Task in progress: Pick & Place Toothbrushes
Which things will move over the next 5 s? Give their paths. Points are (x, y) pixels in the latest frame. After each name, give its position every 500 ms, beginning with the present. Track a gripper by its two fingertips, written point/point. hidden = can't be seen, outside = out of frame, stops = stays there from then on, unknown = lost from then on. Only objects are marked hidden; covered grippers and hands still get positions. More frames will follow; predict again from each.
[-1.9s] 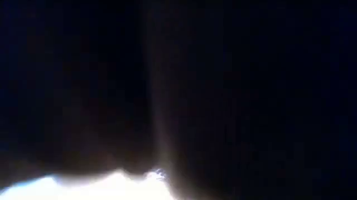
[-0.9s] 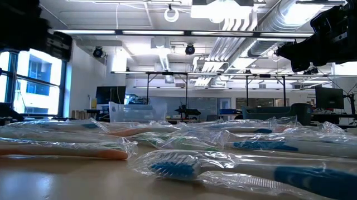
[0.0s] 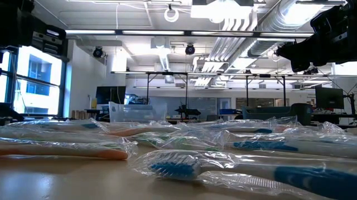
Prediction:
robot's left gripper: (4, 13)/(4, 13) (4, 13)/(4, 13) (4, 13)/(4, 13) (47, 25)/(47, 25) (89, 49)/(89, 49) (91, 51)/(91, 51) (91, 54)/(91, 54) stops
robot's right gripper: (278, 54)/(278, 54) (278, 54)/(277, 54) (278, 54)/(278, 54) (277, 54)/(277, 54) (276, 52)/(276, 52) (269, 55)/(269, 55) (265, 80)/(265, 80) (263, 79)/(263, 79) (263, 76)/(263, 76) stops

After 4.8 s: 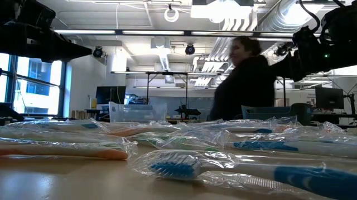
robot's right gripper: (262, 74)/(262, 74) (262, 73)/(262, 74) (262, 73)/(262, 73) (262, 71)/(262, 71) (259, 60)/(259, 60) (247, 67)/(247, 68) (239, 79)/(239, 79) (237, 90)/(237, 90) (237, 92)/(237, 92) (239, 93)/(239, 94) (240, 98)/(240, 98)

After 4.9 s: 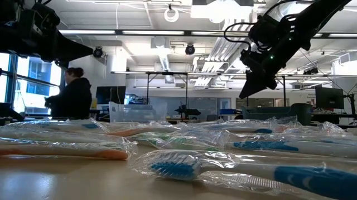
wrapped white toothbrush: hidden hidden hidden hidden hidden hidden hidden hidden hidden (231, 118) (233, 96)
robot's right gripper: (240, 98)/(240, 98) (240, 98)/(240, 98) (234, 98)/(237, 99) (231, 114)/(233, 115) (237, 130)/(240, 130) (231, 116)/(233, 116) (238, 116)/(240, 115) (239, 128)/(241, 126) (240, 131)/(241, 130) (238, 127)/(238, 127) (234, 96)/(234, 96)

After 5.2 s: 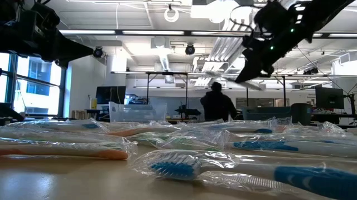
wrapped white toothbrush: (235, 81) (263, 82) (273, 98) (275, 110) hidden hidden hidden hidden hidden hidden hidden
robot's right gripper: (237, 81)/(238, 82) (265, 85)/(266, 85) (278, 101)/(278, 101) (282, 109)/(284, 108) (276, 100)/(282, 98) (246, 71)/(248, 72) (245, 76)/(246, 78) (270, 92)/(270, 94) (272, 94)/(273, 95) (272, 98)/(273, 99) (278, 117)/(279, 117)

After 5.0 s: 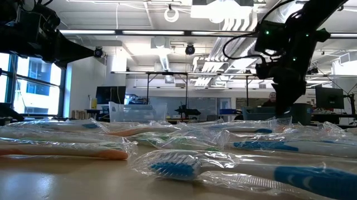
wrapped orange and white toothbrush: (291, 128) (291, 128) (291, 128) (281, 118) (271, 107) (255, 96) (234, 85) (213, 74) (206, 66) (202, 59) (199, 55)
robot's left gripper: (94, 53)/(94, 53) (94, 53)/(94, 53) (94, 53)/(94, 53) (94, 53)/(94, 53) (94, 45)/(94, 45) (94, 46)/(94, 46) (95, 48)/(95, 48) (95, 43)/(95, 43) (94, 37)/(95, 33) (98, 36)/(99, 33) (114, 39)/(114, 37)
robot's right gripper: (278, 117)/(279, 117) (283, 128)/(284, 128) (285, 134)/(286, 134) (283, 134)/(283, 134) (264, 110)/(264, 110) (243, 87)/(244, 87) (217, 65)/(217, 65) (206, 72)/(207, 72) (204, 67)/(205, 68) (199, 56)/(200, 56) (196, 52)/(197, 52)

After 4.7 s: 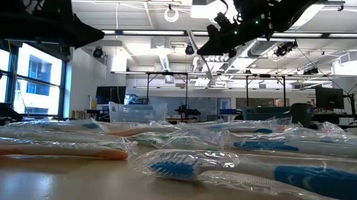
wrapped orange and white toothbrush: (200, 56) (199, 54) (197, 52) (196, 51) (195, 50) (194, 54) (191, 57) (189, 48) (189, 48) (189, 48) (179, 49)
robot's left gripper: (105, 37)/(106, 35) (117, 41)/(118, 39) (143, 38)/(145, 35) (173, 37)/(175, 33) (186, 38)/(188, 34) (190, 41)/(192, 37) (191, 39)/(191, 38) (190, 40)/(192, 37) (191, 40)/(191, 38) stops
robot's right gripper: (197, 53)/(198, 53) (196, 51)/(197, 52) (194, 49)/(194, 50) (193, 48)/(193, 48) (192, 48)/(193, 48) (191, 47)/(192, 47) (188, 52)/(188, 52) (187, 44)/(187, 45) (187, 44)/(187, 44) (187, 45)/(187, 45) (197, 44)/(203, 48)

